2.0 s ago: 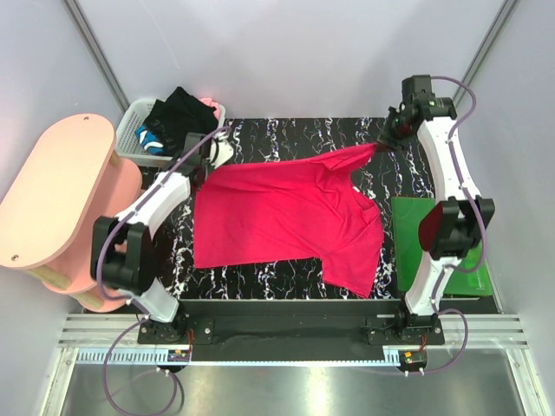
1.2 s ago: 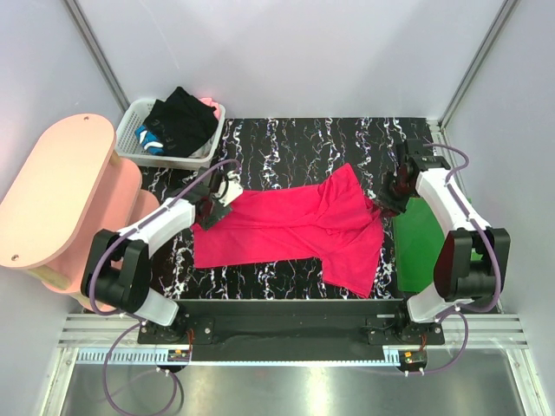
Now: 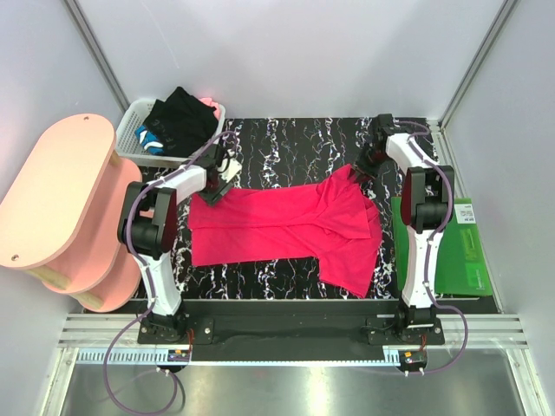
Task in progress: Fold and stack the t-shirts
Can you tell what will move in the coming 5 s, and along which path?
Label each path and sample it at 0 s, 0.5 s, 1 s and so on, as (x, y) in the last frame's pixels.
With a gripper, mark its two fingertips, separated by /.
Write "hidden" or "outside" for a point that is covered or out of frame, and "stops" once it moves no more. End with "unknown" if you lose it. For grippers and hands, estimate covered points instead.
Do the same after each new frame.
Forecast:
robot's left gripper: (197, 192)/(208, 203) (192, 189)/(203, 199) (192, 189)/(203, 200) (191, 191)/(203, 202) (191, 192)/(202, 203) (195, 175)/(206, 185) (205, 207)/(215, 222) (195, 233)/(204, 247) (178, 223)/(187, 236) (176, 227)/(186, 241) (174, 248)/(184, 262)
robot's right gripper: (349, 178)/(355, 182) (359, 182)/(363, 185) (335, 172)/(343, 176) (336, 184)/(343, 188) (353, 185)/(358, 189) (354, 177)/(363, 183) (338, 185)/(353, 191) (342, 249)/(356, 255) (342, 256)/(355, 262) (345, 251)/(359, 257) (350, 290)/(365, 298)

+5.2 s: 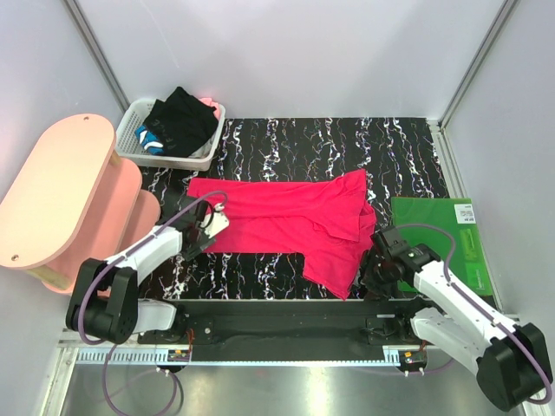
red t-shirt: (285, 223) (285, 223) (285, 223) (285, 223) (285, 222) (285, 223) (286, 224) (287, 226) (288, 237) (287, 233) (285, 231)
robot's left gripper: (177, 237)/(187, 251) (177, 235)/(187, 248) (176, 229)/(187, 243) (176, 228)/(189, 245) (182, 232)/(191, 246) (187, 257)/(198, 270) (185, 257)/(192, 265) (184, 256)/(184, 256) (177, 259)/(177, 259) (178, 246)/(178, 246) (183, 230)/(183, 230)
robot's right gripper: (349, 290)/(364, 298) (343, 290)/(357, 298) (342, 292)/(342, 292) (345, 291)/(345, 291) (347, 288)/(347, 288) (349, 286)/(349, 286) (350, 286)/(350, 286) (354, 286)/(354, 286) (363, 293)/(363, 293) (355, 267)/(355, 267) (354, 230)/(354, 230)

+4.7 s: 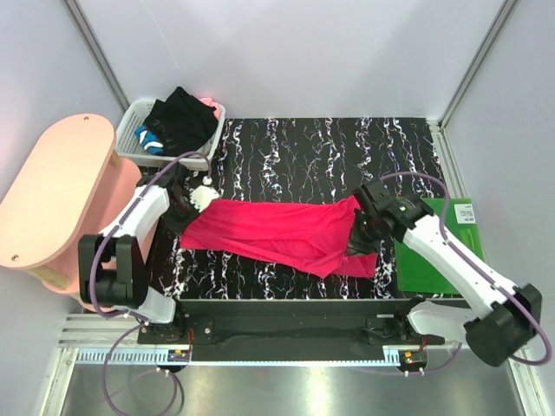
robot's left gripper: (181, 233)/(181, 233) (183, 229)/(183, 229) (180, 225)/(180, 225) (164, 207)/(182, 228) (184, 208)/(200, 231) (190, 215)/(205, 236) stops
robot's right gripper: (347, 253)/(347, 253) (352, 225)/(352, 225) (355, 204)/(355, 204) (339, 192)/(363, 203) (326, 210)/(347, 218) (318, 225)/(328, 228) (316, 227)/(324, 229) (316, 225)/(316, 225) (308, 213)/(308, 213) (298, 200)/(303, 202) (305, 200)/(321, 203)

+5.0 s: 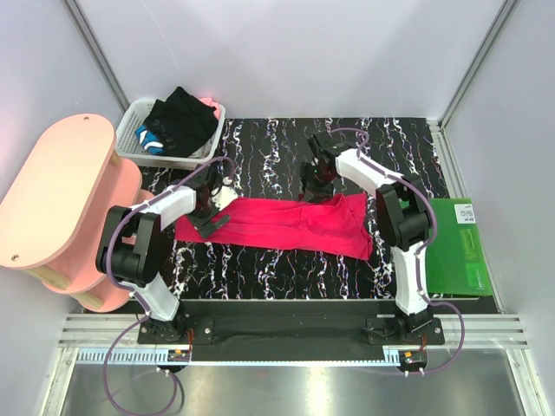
red t-shirt: (279, 225) (279, 225) (279, 225) (276, 223) (264, 218) (279, 200) (293, 189) (293, 192) (291, 196) (292, 205) (298, 207)
robot's left gripper: (187, 214)/(204, 235) (181, 208)/(199, 230) (198, 206)/(213, 229) (191, 213)/(207, 234) (201, 239)/(214, 262) (230, 253)/(241, 276) (224, 217)/(240, 239) (216, 215)/(233, 236) (221, 222)/(235, 245) (236, 248)/(242, 275) (248, 255)/(254, 281)
robot's right gripper: (299, 200)/(315, 204) (324, 214)/(338, 218) (333, 241)/(338, 243) (335, 239)/(339, 241) (328, 204)/(330, 205) (338, 168)/(340, 169) (344, 156)/(348, 159) (327, 148)/(332, 151) (325, 174)/(329, 175) (335, 179)/(339, 181) (341, 172)/(344, 174)

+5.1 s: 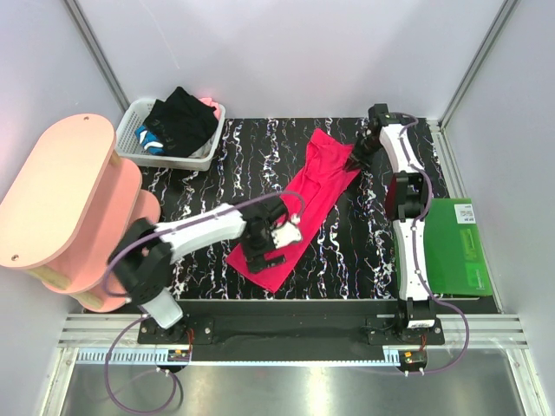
robot's left gripper: (249, 245)/(256, 272) (183, 185)/(211, 209) (157, 205)/(189, 221) (157, 200)/(187, 207) (162, 201)/(191, 208) stops
robot's right gripper: (344, 169)/(347, 171) (333, 132)/(354, 144) (256, 264)/(282, 245) (250, 298)/(269, 273) (245, 282)/(263, 262) (243, 280)/(261, 262) (242, 279)/(260, 263) (245, 277)/(263, 264) (247, 277)/(263, 265) (249, 274)/(260, 267) (258, 268)/(258, 268)

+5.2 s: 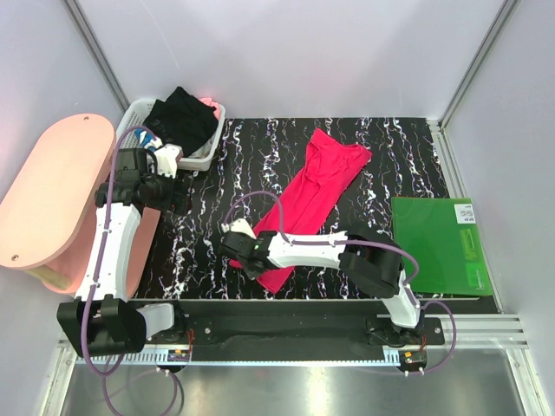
red t-shirt: (301, 209) (299, 222) (299, 224) (302, 218) (303, 210) stops
robot's left gripper: (162, 198)/(191, 206) (162, 198)/(191, 206) (162, 197)/(191, 205) (165, 196)/(194, 205) (169, 196)/(197, 206) (172, 196)/(199, 206) (176, 200)/(203, 211) (179, 202)/(206, 212) (178, 197)/(205, 207) stops
robot's right gripper: (257, 270)/(257, 270) (253, 306)/(253, 306) (279, 258)/(279, 258) (292, 233)/(292, 233) (297, 225)/(297, 225) (292, 211)/(313, 204) (308, 194)/(330, 190) (280, 265)/(298, 245) (279, 269)/(290, 249) (281, 258)/(288, 246) (285, 254)/(286, 254)

